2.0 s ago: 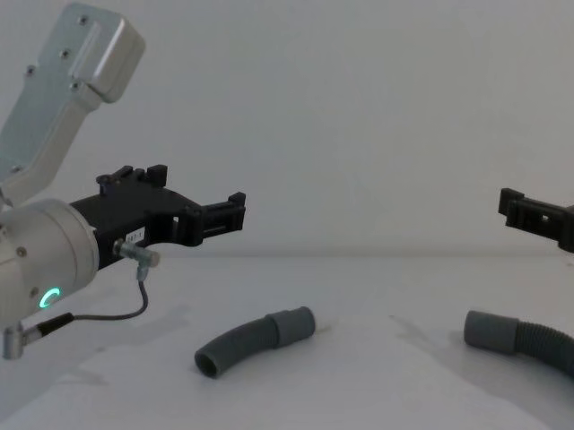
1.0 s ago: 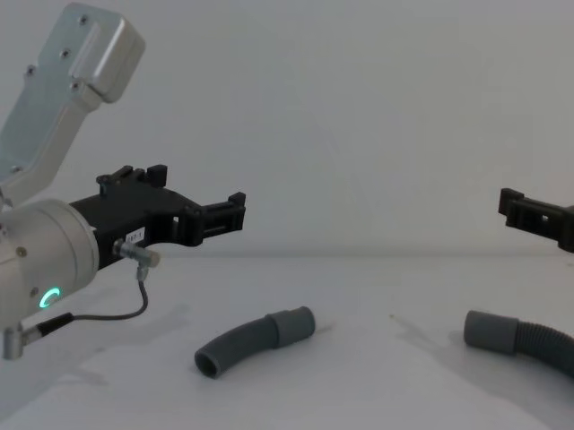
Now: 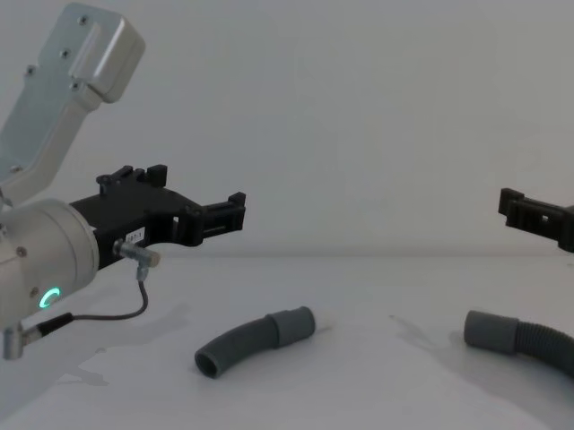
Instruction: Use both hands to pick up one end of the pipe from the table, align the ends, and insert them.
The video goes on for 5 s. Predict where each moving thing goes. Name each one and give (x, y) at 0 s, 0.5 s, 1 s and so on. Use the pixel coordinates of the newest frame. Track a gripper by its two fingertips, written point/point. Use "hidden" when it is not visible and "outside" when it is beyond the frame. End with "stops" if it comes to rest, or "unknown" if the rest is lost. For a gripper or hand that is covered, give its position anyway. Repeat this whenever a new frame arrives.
left gripper: (240, 212)/(160, 176) (240, 212)/(160, 176) (260, 236)/(184, 201) (280, 261)/(208, 226) (292, 286)/(223, 251) (296, 304)/(229, 271) (301, 318)/(236, 287) (301, 329)/(239, 298) (302, 339)/(242, 309) (303, 345)/(244, 316) (303, 350)/(245, 320)

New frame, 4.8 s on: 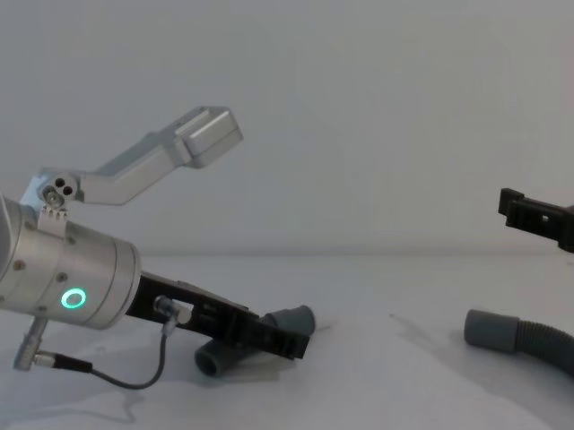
left gripper: (304, 348)/(245, 318) (302, 353)/(246, 322) (300, 358)/(247, 326) (288, 354)/(256, 331) (282, 352)/(259, 334) stops
right gripper: (511, 214)/(503, 201) (511, 214)/(503, 201) (511, 214)/(503, 201) (511, 214)/(503, 201) (511, 215)/(503, 202) (516, 224)/(505, 210) (523, 259)/(508, 246) (529, 287)/(511, 277) (528, 289)/(512, 284) (524, 294)/(511, 291) (520, 308)/(514, 305)

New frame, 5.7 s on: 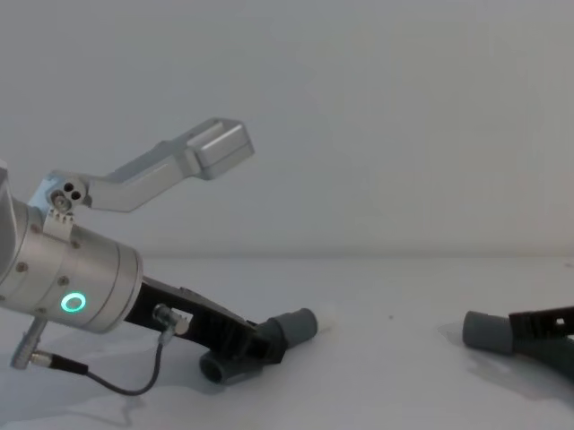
gray hose with white connector: (266, 341) (266, 341) (266, 341) (266, 341) (266, 341) (266, 341) (266, 334) (265, 327) (268, 296) (278, 272) (296, 269)
gray hose with socket cuff: (529, 345) (529, 345) (529, 345) (529, 345) (531, 344) (535, 340) (535, 326) (535, 311) (542, 264) (549, 236) (556, 250)
left gripper: (282, 352)/(259, 334) (282, 352)/(259, 334) (282, 352)/(259, 334) (282, 352)/(259, 334) (282, 352)/(259, 334) (282, 352)/(259, 334) (281, 346)/(259, 328) (281, 340)/(258, 321) (280, 309)/(259, 288) (285, 287)/(267, 262) (298, 287)/(286, 258)
right gripper: (515, 328)/(518, 324) (518, 346)/(528, 338) (519, 353)/(534, 343) (524, 356)/(538, 345) (537, 353)/(544, 341) (546, 350)/(551, 337) (547, 336)/(552, 323) (549, 323)/(554, 309) (560, 280)/(565, 264) (569, 251)/(572, 233) outside

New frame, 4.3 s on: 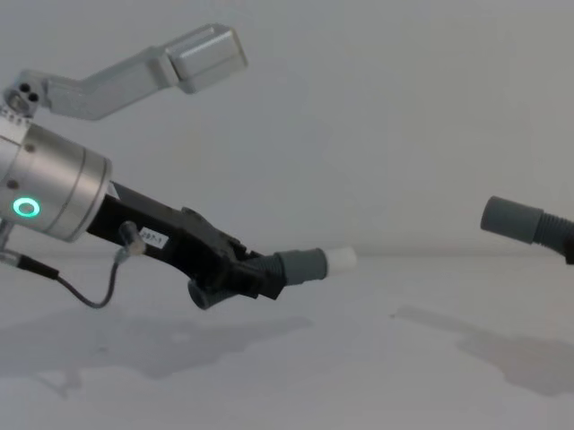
gray hose with white connector: (271, 273) (288, 270) (306, 267) (322, 266) (328, 267) (333, 266) (336, 262) (347, 263) (361, 268) (371, 270) (381, 273)
gray hose with socket cuff: (546, 231) (553, 245) (560, 258) (565, 269) (566, 273) (565, 276) (562, 279) (561, 283) (560, 281) (562, 284) (565, 288)
left gripper: (280, 288)/(260, 263) (293, 287)/(278, 260) (306, 287)/(297, 256) (318, 287)/(313, 253) (324, 289)/(319, 255) (328, 289)/(324, 254) (331, 286)/(326, 251) (342, 286)/(337, 251) (355, 291)/(351, 255) (364, 293)/(360, 258) (373, 296)/(369, 260)

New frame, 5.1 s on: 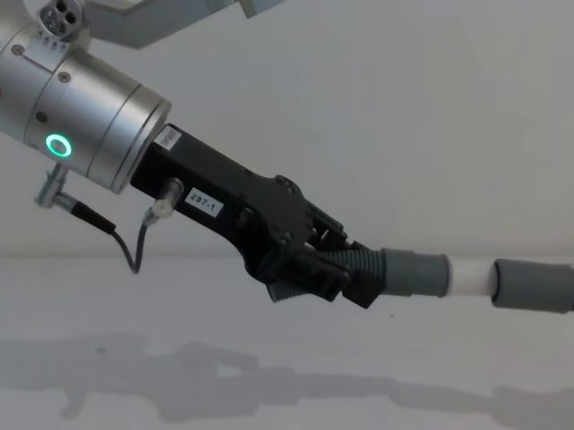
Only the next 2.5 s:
gray hose with socket cuff: (565, 289) (566, 291) (564, 295) (562, 299) (558, 301) (555, 301)

